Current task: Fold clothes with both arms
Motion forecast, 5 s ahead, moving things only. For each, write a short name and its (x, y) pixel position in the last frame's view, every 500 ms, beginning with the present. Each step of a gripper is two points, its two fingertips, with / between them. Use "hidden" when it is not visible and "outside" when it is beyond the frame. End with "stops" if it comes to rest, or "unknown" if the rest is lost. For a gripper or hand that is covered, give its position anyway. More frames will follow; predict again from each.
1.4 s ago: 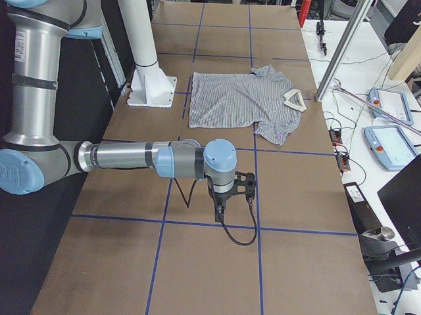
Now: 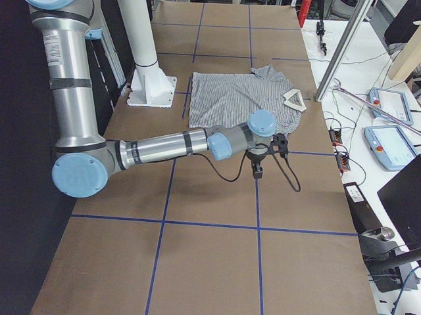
robot's left gripper: outside outside outside outside outside outside outside outside outside (264, 2)/(261, 7) (263, 28)/(264, 33)
robot's right gripper: (256, 151)/(259, 170) (277, 130)/(282, 145) (282, 129)/(286, 143) (279, 134)/(282, 147) (278, 139)/(281, 148) (280, 140)/(280, 140) (278, 122)/(278, 122) (281, 96)/(281, 96) (281, 94)/(283, 98) (281, 90)/(285, 101) (271, 84)/(274, 96)

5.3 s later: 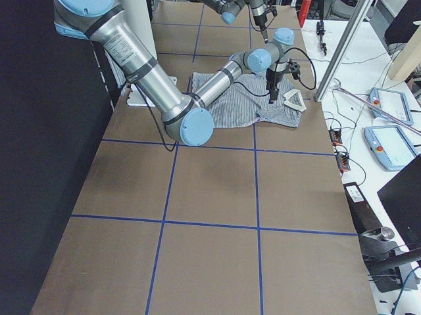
robot's left gripper: (266, 42)/(268, 48) (270, 58)/(271, 65) (270, 61)/(271, 68) (270, 62)/(271, 68) (270, 64)/(271, 68) (270, 64)/(271, 68) (270, 64)/(271, 68) (270, 65)/(271, 68) (271, 66)/(271, 68) (272, 68)/(272, 68) (273, 74)/(273, 74)

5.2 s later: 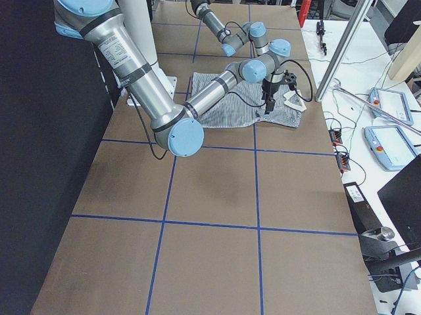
robot's left gripper: (271, 79)/(271, 79) (269, 88)/(269, 88) (269, 87)/(270, 89) (264, 80)/(267, 86) (248, 61)/(249, 68) (236, 44)/(235, 50) stops
robot's right gripper: (264, 100)/(267, 113) (264, 101)/(267, 114) (264, 101)/(267, 114) (263, 100)/(266, 114) (246, 102)/(245, 115) (214, 112)/(211, 125) (197, 117)/(193, 128) (194, 119)/(190, 130) (193, 120)/(190, 130) (192, 124)/(191, 126) (192, 123)/(192, 124)

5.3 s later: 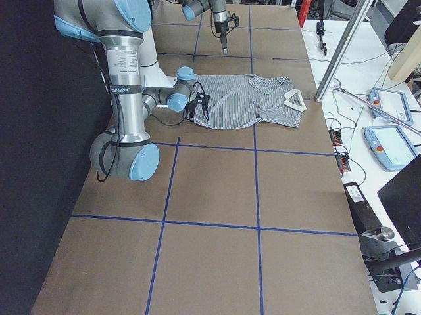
striped polo shirt: (244, 102) (245, 102) (245, 102) (245, 102) (245, 102) (245, 102) (242, 100) (239, 99) (229, 97) (232, 97) (234, 98)
robot's left gripper: (225, 50)/(226, 55) (199, 66)/(202, 72) (194, 71)/(197, 78) (193, 72)/(196, 79) (192, 74)/(195, 80) (193, 76)/(194, 78) (193, 76)/(193, 76) (189, 68)/(189, 68) (175, 57)/(175, 58) (178, 55)/(178, 55) (203, 55)/(203, 55)
robot's right gripper: (193, 121)/(192, 121) (196, 120)/(196, 121) (197, 117)/(197, 118) (197, 116)/(197, 117) (198, 117)/(198, 117) (198, 117)/(198, 117) (198, 117)/(198, 117) (189, 112)/(188, 112) (172, 105)/(171, 105) (182, 98)/(182, 99) (214, 101)/(214, 101)

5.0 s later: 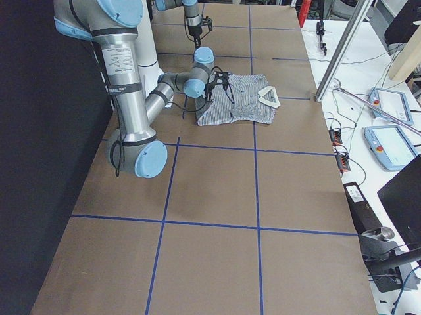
striped polo shirt: (234, 98) (239, 98) (245, 98) (246, 98) stops
robot's left gripper: (204, 56)/(204, 56) (222, 57)/(222, 57) (241, 58)/(241, 58) (252, 65)/(252, 65) (256, 66)/(256, 67) (257, 67)/(257, 67) (257, 65)/(259, 69) (257, 60)/(261, 67) (256, 58)/(260, 64) stops
robot's right gripper: (215, 101)/(215, 101) (238, 101)/(238, 102) (255, 100)/(254, 101) (267, 109)/(267, 109) (271, 113)/(271, 113) (271, 110)/(271, 111) (270, 107)/(270, 115) (259, 105)/(259, 118) (234, 111)/(232, 123) (226, 114)/(224, 126) (224, 116)/(222, 128)

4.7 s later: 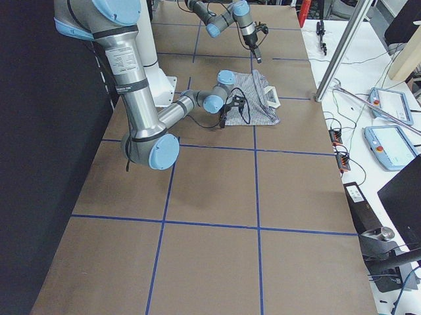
striped polo shirt: (248, 98) (248, 98) (248, 98) (242, 102) (224, 109) (211, 114) stops
robot's left gripper: (256, 58)/(260, 64) (255, 58)/(259, 63) (255, 58)/(259, 63) (255, 58)/(259, 63) (253, 58)/(256, 63) (248, 59)/(252, 64) (228, 68)/(232, 74) (204, 78)/(210, 85) (200, 80)/(206, 87) (203, 81)/(208, 86) (205, 83)/(206, 84)
robot's right gripper: (224, 115)/(223, 127) (223, 116)/(222, 128) (223, 120)/(222, 124) (216, 122)/(216, 123) (186, 125)/(186, 125) (165, 120)/(163, 124) (182, 100)/(177, 114) (205, 95)/(203, 110) (210, 94)/(209, 109) stops

